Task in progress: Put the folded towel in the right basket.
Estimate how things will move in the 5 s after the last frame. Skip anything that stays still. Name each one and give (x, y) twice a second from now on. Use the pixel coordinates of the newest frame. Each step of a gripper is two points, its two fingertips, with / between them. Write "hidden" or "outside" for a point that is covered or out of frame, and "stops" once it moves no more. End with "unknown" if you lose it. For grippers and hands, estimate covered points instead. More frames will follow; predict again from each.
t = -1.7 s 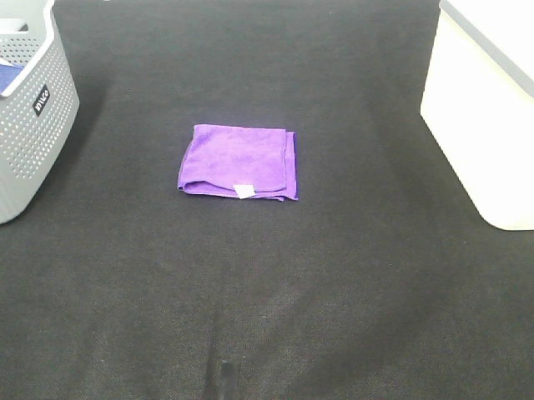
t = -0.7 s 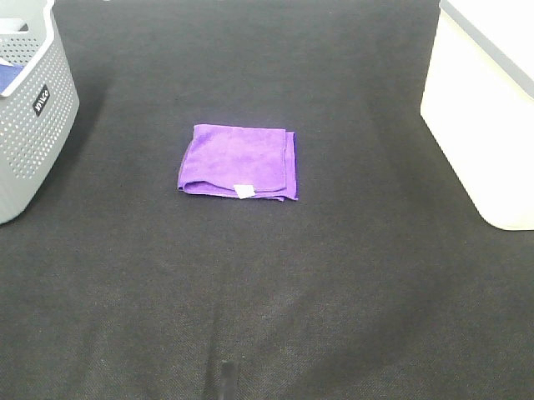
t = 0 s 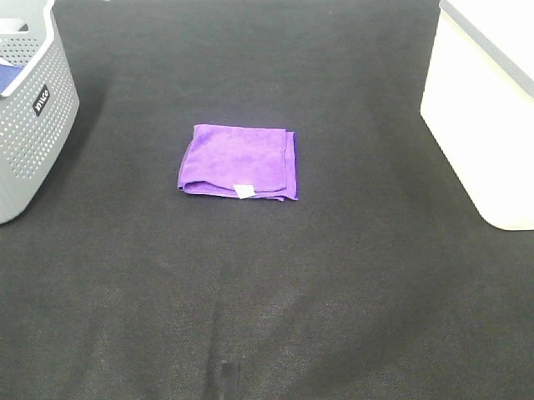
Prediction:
folded purple towel: (239, 162) (239, 162) (239, 162) (239, 162) (239, 162) (239, 162) (239, 162) (239, 162) (239, 162) (239, 162) (228, 165)
black robot gripper: outside outside outside outside outside (327, 24)/(405, 68) (300, 47)/(369, 86) (268, 96)/(324, 126) (271, 141)/(323, 164) (262, 143)/(311, 164) (218, 156)/(261, 166)

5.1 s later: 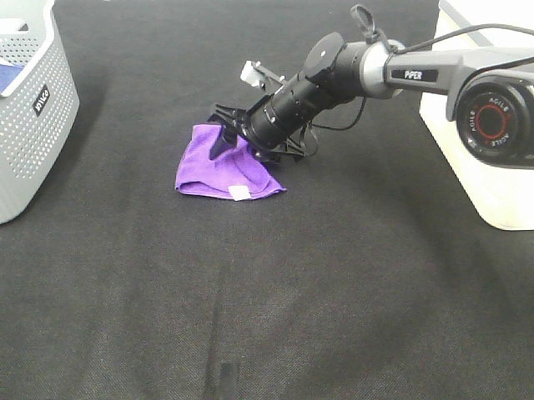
folded purple towel: (226, 165) (229, 170) (378, 75) hidden (522, 42) hidden hidden hidden hidden hidden hidden
black robot gripper: (211, 158)/(253, 167) (231, 165)/(242, 164) outside outside outside outside outside outside outside outside outside

